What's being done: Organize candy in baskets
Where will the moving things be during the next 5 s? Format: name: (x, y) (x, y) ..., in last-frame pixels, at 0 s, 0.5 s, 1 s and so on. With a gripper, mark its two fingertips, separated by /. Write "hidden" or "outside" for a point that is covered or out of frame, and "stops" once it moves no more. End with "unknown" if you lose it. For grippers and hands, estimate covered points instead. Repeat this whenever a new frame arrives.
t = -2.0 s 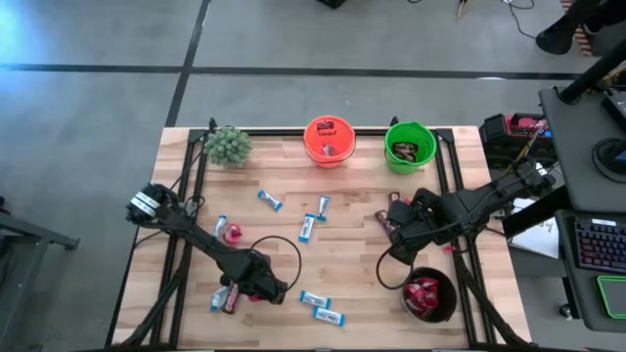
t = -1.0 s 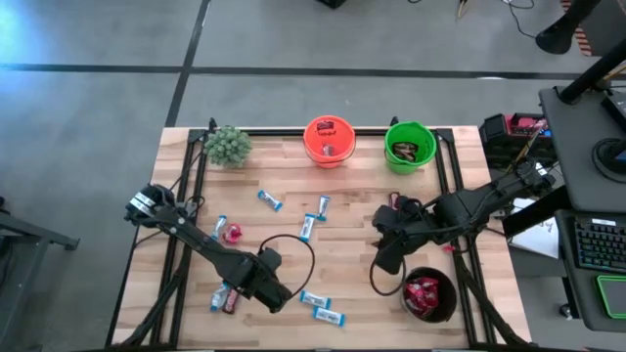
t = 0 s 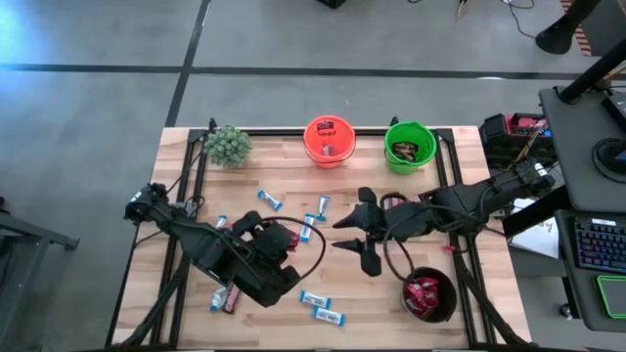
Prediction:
red candy packet: (291, 242) (300, 226) (311, 212) (317, 204) (318, 204) (318, 204) (320, 203) (327, 194) (342, 177) (359, 155) hidden
robot's left gripper: (292, 243)/(292, 243) (299, 229)/(299, 229) (315, 216)/(315, 216) (322, 209)/(322, 209) (321, 209)/(321, 209) (320, 208)/(321, 209) (321, 208)/(321, 209) (321, 203)/(322, 205) (316, 203)/(318, 210) (298, 181)/(303, 193) (284, 157)/(289, 168)
robot's right gripper: (333, 241)/(334, 226) (325, 227)/(326, 212) (321, 223)/(321, 207) (318, 212)/(319, 199) (316, 207)/(316, 206) (315, 207)/(315, 206) (316, 204)/(316, 203) (322, 196)/(322, 195) (336, 180)/(336, 179) (357, 155)/(357, 154) (375, 141)/(375, 140)

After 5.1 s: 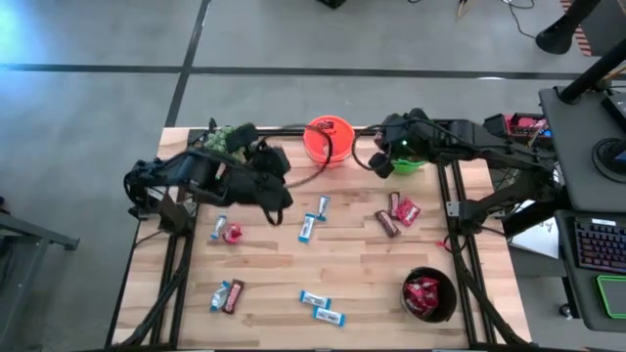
red candy packet: hidden (399, 144) (410, 178) (415, 213) (434, 247) (439, 268) (433, 286) (424, 304) stops
robot's left gripper: (282, 149)/(287, 160) (272, 118)/(278, 128) (271, 114)/(276, 124) (270, 113)/(275, 123) (271, 114)/(276, 124) (274, 119)/(278, 129) (274, 119)/(278, 129) (276, 125)/(280, 135) stops
robot's right gripper: (380, 139)/(380, 138) (395, 149)/(395, 148) (401, 187)/(401, 187) (416, 223)/(417, 223) (434, 252)/(435, 252) (445, 275)/(445, 274) (442, 284)/(442, 283) (437, 293)/(440, 285) (411, 269)/(415, 259) (370, 241)/(373, 231) (343, 204)/(348, 196)

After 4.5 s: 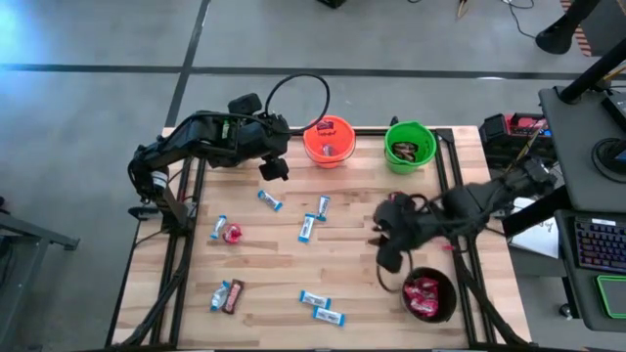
robot's left gripper: (276, 125)/(280, 135) (273, 124)/(277, 134) (245, 109)/(251, 119) (242, 109)/(247, 120) (239, 107)/(243, 118) (233, 105)/(237, 116) stops
robot's right gripper: (370, 241)/(373, 231) (343, 204)/(348, 196) (319, 192)/(326, 188) (315, 194)/(323, 191) (317, 191)/(325, 190) (318, 200)/(326, 201) (319, 207)/(327, 208) (319, 204)/(326, 204) (319, 207)/(326, 208) (322, 207)/(322, 207) (322, 175)/(323, 175)

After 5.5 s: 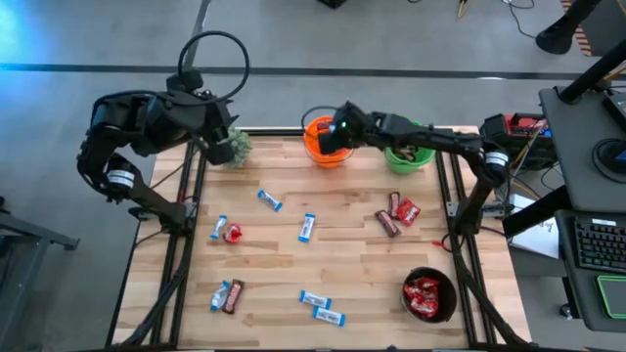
robot's left gripper: (233, 103)/(238, 114) (235, 101)/(240, 112) (233, 99)/(241, 112) (237, 109)/(247, 123) (233, 149)/(241, 160) (224, 176)/(232, 186) (249, 180)/(253, 192) (267, 181)/(268, 195) (269, 168)/(269, 183) (263, 164)/(264, 178) (260, 164)/(261, 179)
robot's right gripper: (333, 136)/(334, 136) (331, 132)/(336, 130) (328, 131)/(336, 128) (330, 136)/(338, 132) (339, 130)/(347, 125) (367, 114)/(373, 109) (373, 119)/(380, 115) (381, 122)/(389, 119) (391, 158)/(400, 154) (390, 195)/(399, 192) (388, 211)/(398, 208)

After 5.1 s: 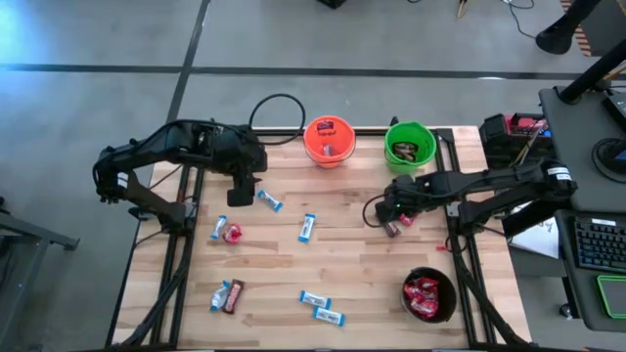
brown candy bar: (387, 224) (387, 224) (387, 224) (387, 224) (375, 219) (364, 188) hidden hidden hidden (406, 150) (406, 151)
robot's left gripper: (261, 164)/(261, 179) (260, 164)/(261, 179) (260, 164)/(261, 179) (260, 164)/(261, 179) (257, 162)/(258, 177) (249, 161)/(254, 174) (248, 152)/(254, 165) (256, 140)/(260, 153) (251, 129)/(256, 142) (234, 117)/(241, 129) (233, 117)/(239, 129)
robot's right gripper: (388, 213)/(398, 210) (384, 219)/(393, 216) (382, 225)/(392, 221) (386, 227)/(388, 226) (377, 227)/(378, 227) (363, 197)/(363, 197) (380, 154)/(381, 154) (395, 135)/(395, 135) (406, 133)/(407, 132) (410, 131)/(411, 131) (406, 134)/(413, 131)

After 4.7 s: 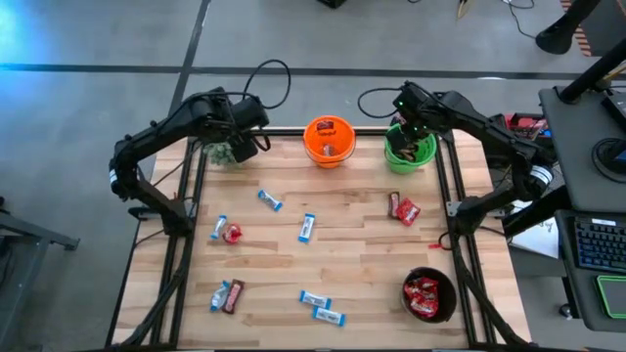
robot's left gripper: (233, 117)/(240, 130) (233, 117)/(239, 130) (232, 115)/(238, 128) (232, 116)/(240, 128) (243, 146)/(252, 158) (236, 163)/(249, 172) (228, 201)/(240, 211) (217, 229)/(230, 238) (217, 250)/(230, 259) (218, 280)/(232, 288) (224, 291)/(237, 300)
robot's right gripper: (408, 133)/(412, 132) (406, 130)/(415, 126) (407, 128)/(416, 124) (407, 129)/(415, 125) (404, 133)/(412, 128) (409, 138)/(417, 132) (410, 138)/(417, 132) (410, 137)/(417, 132) (406, 147)/(414, 143) (406, 155)/(414, 151) (408, 162)/(415, 158)

